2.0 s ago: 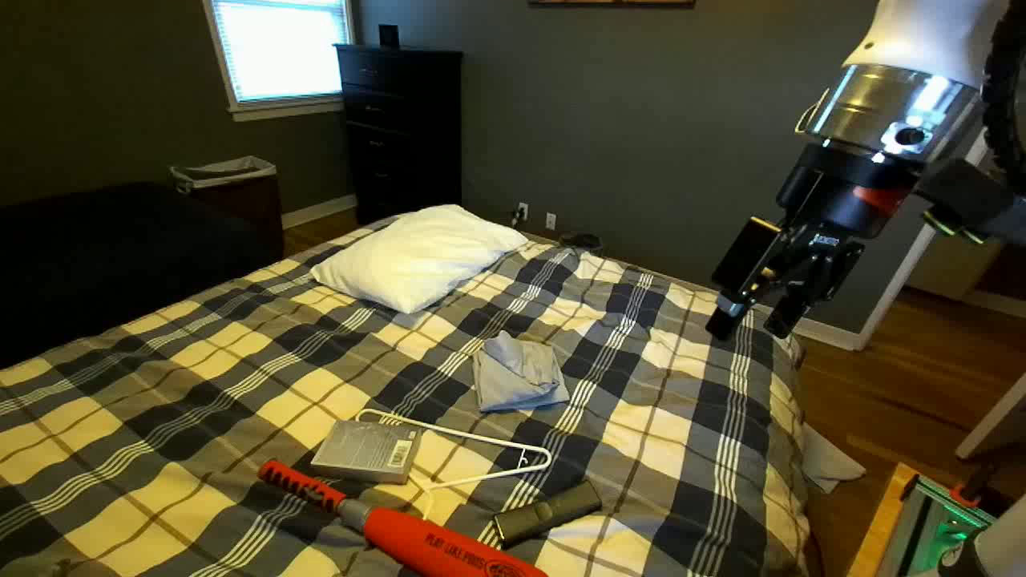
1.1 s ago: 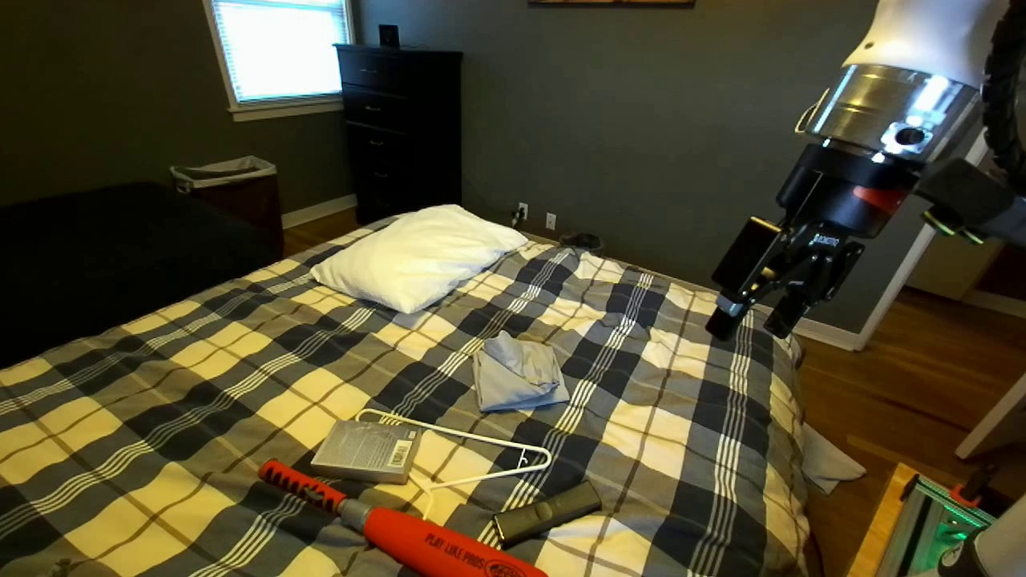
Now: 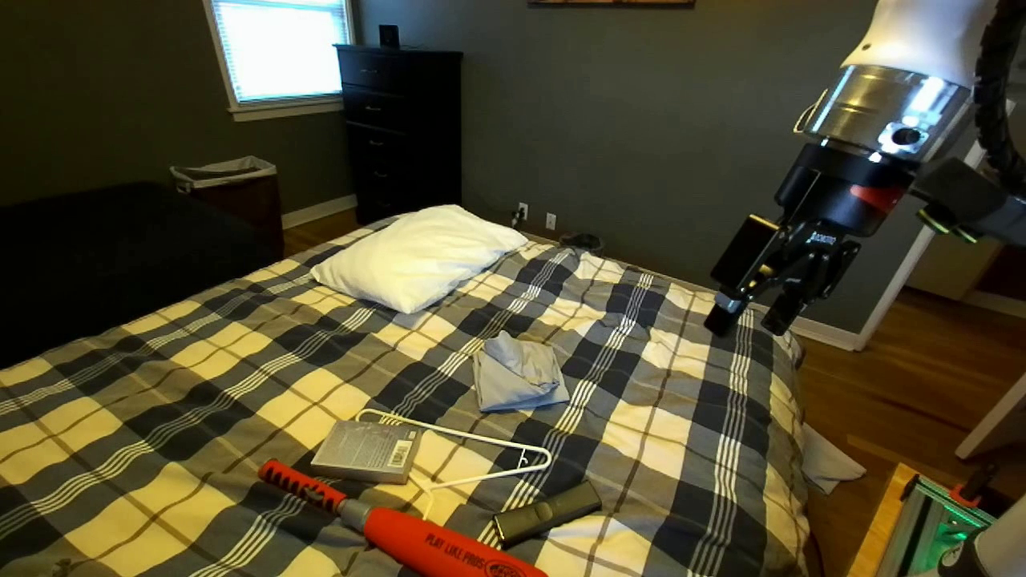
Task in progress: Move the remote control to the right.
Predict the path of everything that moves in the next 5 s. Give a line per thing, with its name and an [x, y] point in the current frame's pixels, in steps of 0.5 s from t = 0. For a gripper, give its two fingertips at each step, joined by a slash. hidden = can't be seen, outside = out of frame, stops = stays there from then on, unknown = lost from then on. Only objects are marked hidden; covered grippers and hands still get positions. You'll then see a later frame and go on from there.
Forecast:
gripper: [767, 329]/[715, 332] [729, 365]/[688, 367] [719, 376]/[680, 374] [733, 371]/[697, 379] [731, 341]/[705, 367] [713, 340]/[692, 369] [652, 340]/[646, 382] [614, 343]/[611, 386] [560, 369]/[557, 415] [534, 450]/[533, 506] [533, 463]/[531, 522]

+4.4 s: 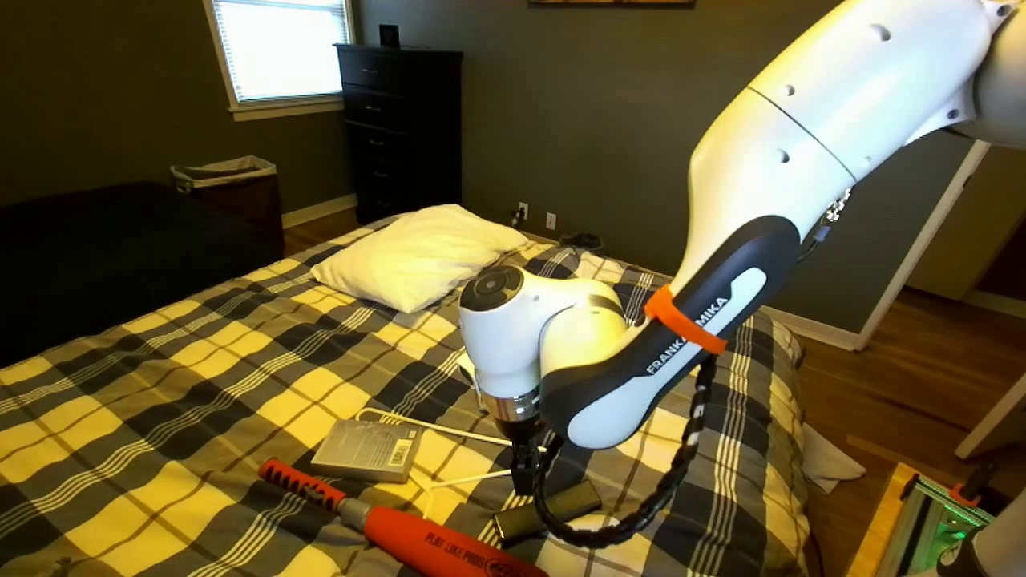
gripper: [532, 434]/[532, 487] [534, 464]/[531, 524] [547, 469]/[548, 527] [587, 502]/[599, 565] [610, 500]/[625, 562] [607, 500]/[622, 562] [609, 476]/[619, 535] [612, 438]/[624, 491] [612, 435]/[624, 487] [580, 404]/[589, 453] [568, 413]/[574, 461]

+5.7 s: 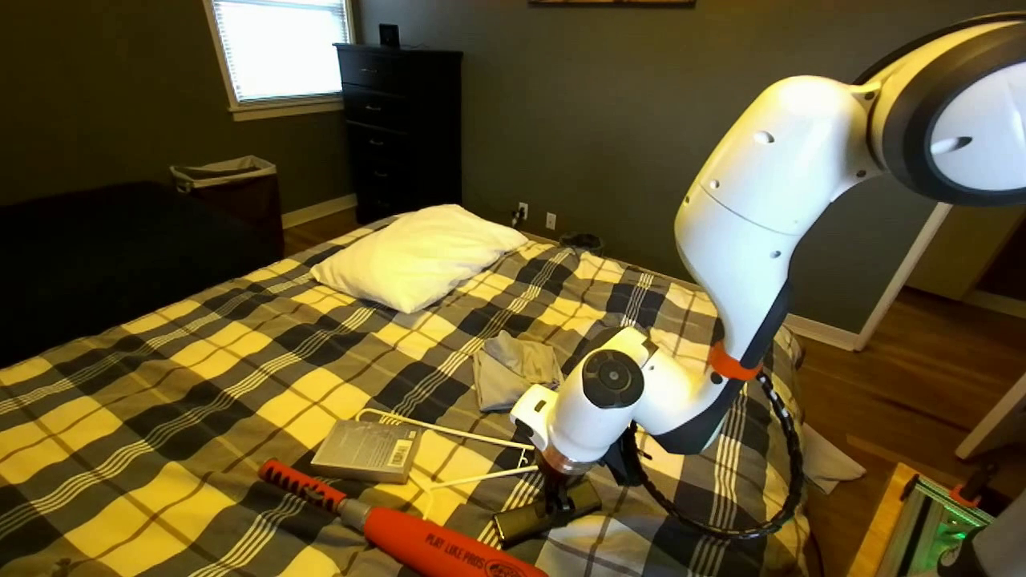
dark remote control: [547, 513] [547, 513] [547, 513] [547, 513] [546, 512] [544, 505] [537, 481] [555, 426] [569, 386] [609, 348] [607, 324]
gripper: [535, 458]/[545, 511] [553, 481]/[566, 534] [546, 455]/[557, 503] [537, 477]/[555, 526] [538, 479]/[557, 526] [542, 497]/[553, 523] [536, 470]/[545, 497] [553, 422]/[558, 450] [572, 368]/[568, 391] [612, 343]/[606, 362] [600, 318]/[595, 336]

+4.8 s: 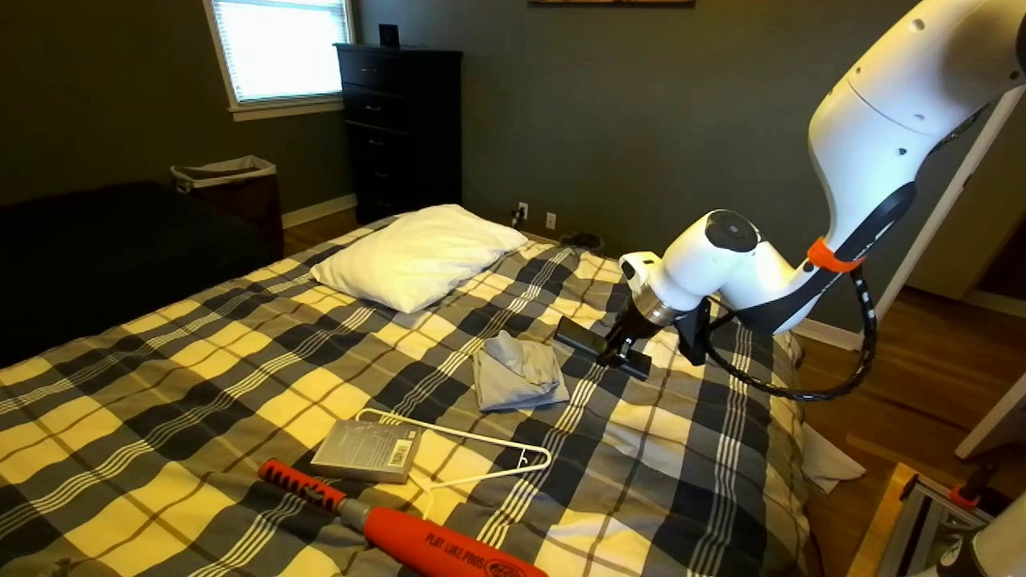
dark remote control: [603, 348] [613, 289] [606, 290] [597, 296] [587, 302] [575, 311] [565, 321] [572, 335] [583, 334] [577, 315] [549, 286]
gripper: [605, 343]/[599, 363] [613, 282]/[607, 294] [612, 281]/[607, 292] [601, 297]/[600, 308] [581, 311]/[584, 319] [577, 336]/[581, 342] [567, 330]/[562, 331] [582, 348]/[570, 346] [595, 348]/[580, 344] [589, 322]/[575, 322] [552, 291]/[541, 292]

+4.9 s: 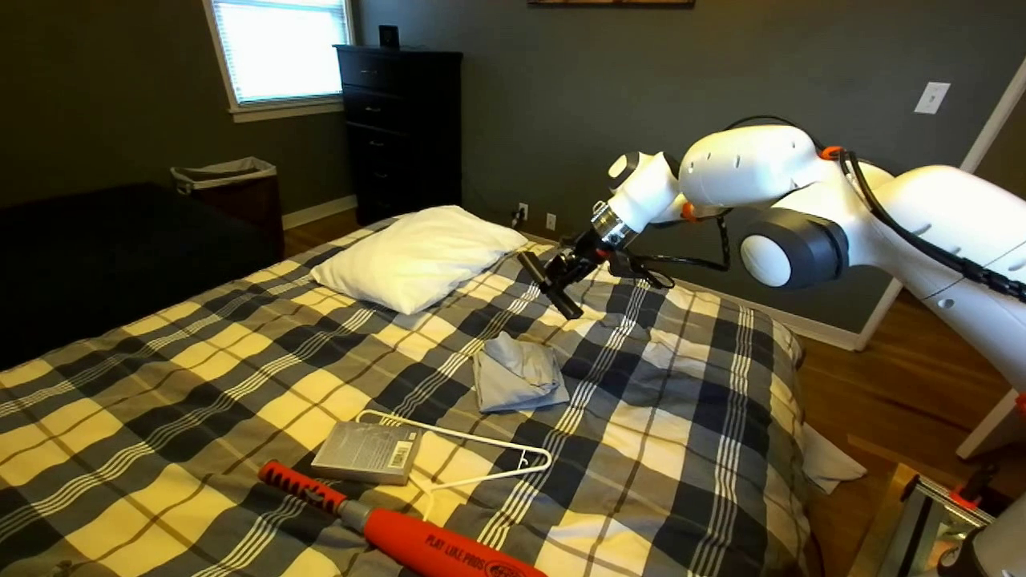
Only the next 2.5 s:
dark remote control: [550, 285] [542, 288] [535, 290] [527, 320] [520, 354] [516, 372]
gripper: [555, 291]/[543, 292] [548, 292]/[537, 293] [539, 296]/[527, 296] [534, 321]/[521, 319] [540, 332]/[526, 328] [545, 335]/[521, 330]

